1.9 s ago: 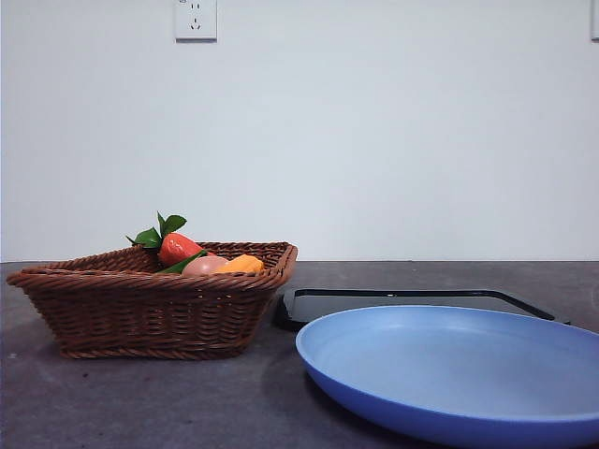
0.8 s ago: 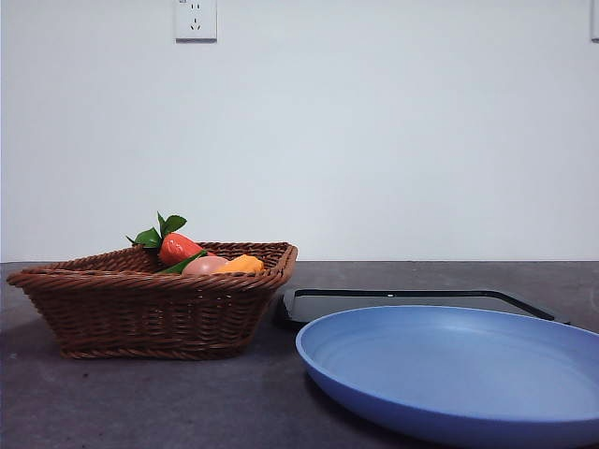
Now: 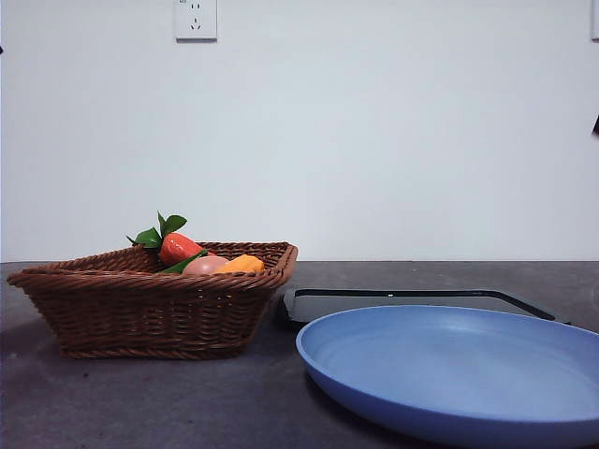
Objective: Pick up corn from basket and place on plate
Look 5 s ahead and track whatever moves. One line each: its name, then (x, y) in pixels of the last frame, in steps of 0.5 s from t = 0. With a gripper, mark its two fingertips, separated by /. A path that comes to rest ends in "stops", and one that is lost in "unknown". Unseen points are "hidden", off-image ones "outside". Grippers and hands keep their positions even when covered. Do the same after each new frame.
orange corn cob: (225, 277) (225, 277) (225, 277) (225, 277) (225, 277) (225, 277) (226, 273) (244, 229) (332, 140) (404, 205) (449, 230)
blue plate: (471, 374) (471, 374) (475, 372) (521, 288) (550, 198) (557, 187) (557, 188) (532, 199) (452, 229) (444, 230) (447, 243)
left gripper: outside outside outside (51, 106)/(105, 51) (150, 194)/(208, 166) (187, 275)/(247, 258) (195, 283)/(243, 278) (212, 235)/(260, 235) (291, 151)/(350, 130) (354, 194)/(417, 170) (366, 107)/(422, 55)
right gripper: outside (552, 306)/(597, 326) (565, 357)/(582, 369) outside outside outside outside outside (554, 221)/(567, 233) (544, 221)/(556, 232) (546, 227)/(559, 238)

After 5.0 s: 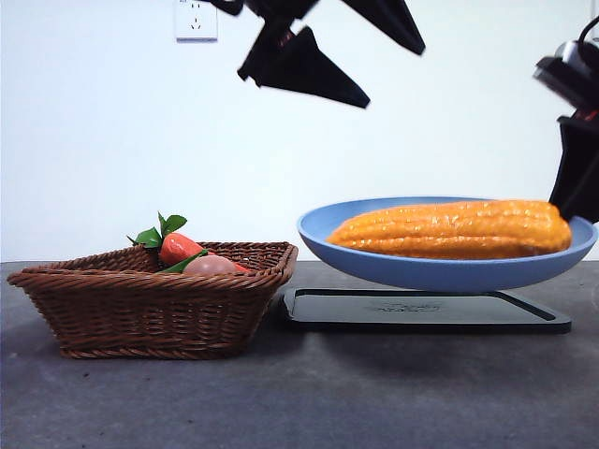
orange corn cob: (451, 231) (437, 250) (420, 282) stops
blue plate: (447, 243) (440, 258) (424, 294) stops
left gripper: (367, 104)/(422, 51) (352, 75)/(406, 15) (351, 77)/(405, 16) (348, 80)/(402, 19) (342, 85)/(390, 32) (342, 80)/(356, 67) (344, 77)/(353, 69) outside outside outside outside
right gripper: (547, 227)/(559, 239) (524, 253)/(533, 261) (501, 289)/(510, 294) (519, 205)/(541, 219) (537, 99)/(567, 123) outside outside outside outside outside outside

